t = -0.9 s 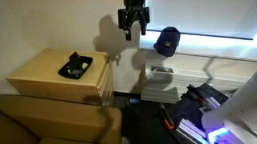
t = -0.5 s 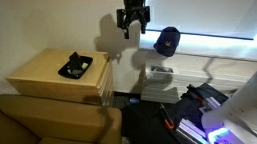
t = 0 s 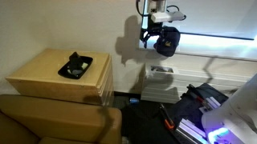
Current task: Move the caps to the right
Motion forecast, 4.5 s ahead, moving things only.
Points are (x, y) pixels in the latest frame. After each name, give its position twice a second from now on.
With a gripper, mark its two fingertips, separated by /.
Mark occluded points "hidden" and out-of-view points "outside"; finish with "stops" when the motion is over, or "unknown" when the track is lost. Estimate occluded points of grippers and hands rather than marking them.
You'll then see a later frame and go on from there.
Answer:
navy baseball cap with yellow logo: (167, 42) (167, 42) (167, 42) (167, 42) (167, 42) (167, 42) hidden hidden hidden (179, 34)
maroon baseball cap: (166, 42) (166, 42) (166, 42) (166, 42) (166, 42) (166, 42) hidden hidden hidden (177, 38)
black robot gripper: (145, 48)/(161, 45) (151, 50)/(166, 48) (154, 51)/(169, 50) (158, 53)/(172, 52) (161, 58)/(174, 58) (163, 59)/(175, 59) (162, 55)/(173, 56) (166, 49)/(173, 50) (171, 44)/(175, 44) (173, 41)/(175, 41)

